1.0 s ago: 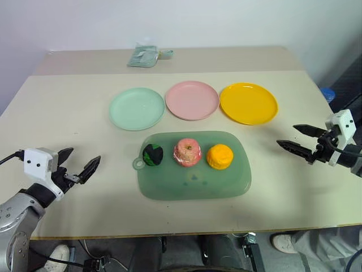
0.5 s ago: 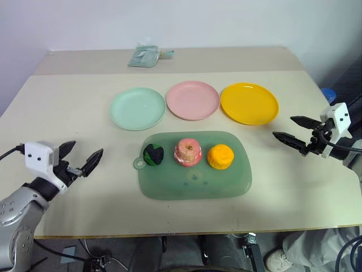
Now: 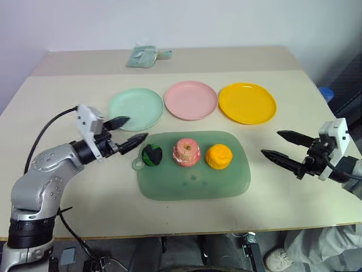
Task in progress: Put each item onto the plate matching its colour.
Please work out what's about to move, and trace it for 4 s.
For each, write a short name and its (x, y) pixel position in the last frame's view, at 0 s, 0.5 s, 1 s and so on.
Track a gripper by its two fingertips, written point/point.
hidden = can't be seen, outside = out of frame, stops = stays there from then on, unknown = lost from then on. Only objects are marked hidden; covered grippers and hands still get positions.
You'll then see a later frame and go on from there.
green and black ball: (153, 155) (154, 153) (117, 105) (123, 113) stops
pink apple: (187, 152) (187, 152) (187, 152) (188, 152) (187, 143) (184, 109) (193, 107) stops
yellow-orange round item: (220, 156) (220, 156) (220, 156) (220, 156) (220, 156) (220, 156) (220, 156) (216, 150) (237, 106)
left gripper: (130, 117)/(148, 133) (153, 140)/(162, 156) (118, 99)/(130, 108) (120, 105)/(139, 116) (133, 147)/(148, 170) (137, 155)/(153, 177) (141, 154)/(158, 175) (146, 150)/(161, 172) (148, 149)/(164, 171)
right gripper: (277, 132)/(261, 150) (270, 133)/(254, 153) (261, 126)/(245, 147) (229, 128)/(217, 151) (191, 128)/(179, 148) (190, 95)/(177, 107) (209, 78)/(192, 95) (220, 132)/(208, 149) (242, 101)/(229, 112)

